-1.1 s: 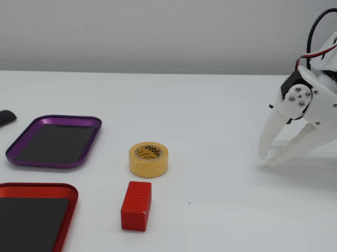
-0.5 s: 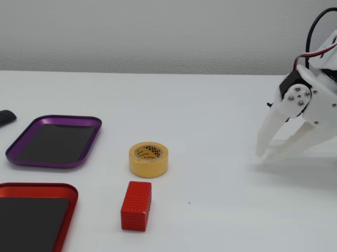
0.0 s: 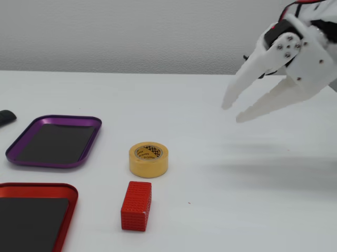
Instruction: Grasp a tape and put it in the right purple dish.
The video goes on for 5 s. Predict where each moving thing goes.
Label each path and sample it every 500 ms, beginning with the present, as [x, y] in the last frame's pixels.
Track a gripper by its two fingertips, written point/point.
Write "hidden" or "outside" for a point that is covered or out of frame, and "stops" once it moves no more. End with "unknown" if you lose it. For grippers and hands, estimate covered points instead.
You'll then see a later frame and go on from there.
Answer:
yellow tape roll: [148, 160] [148, 160] [148, 160] [150, 160] [158, 163] [164, 162] [171, 160] [176, 158] [176, 158] [176, 158] [157, 126]
white robot gripper: [224, 109]/[237, 121] [163, 141]/[195, 146] [153, 146]/[185, 151] [147, 161]/[181, 166] [142, 165]/[182, 169] [147, 160]/[186, 166] [150, 139]/[187, 147] [156, 123]/[192, 133] [175, 149]/[210, 156] [177, 157]/[210, 163] [161, 128]/[180, 136]

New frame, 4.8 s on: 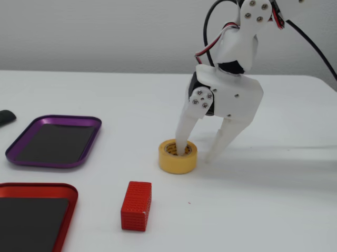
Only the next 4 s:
yellow tape roll: [178, 156] [125, 81] [60, 102] [53, 137] stops
white robot gripper: [181, 157]/[206, 162] [133, 83]/[141, 98] [66, 104]/[76, 118] [66, 112]/[82, 120] outside outside [223, 82]/[249, 94] [234, 109]/[257, 123] [246, 143]/[267, 160]

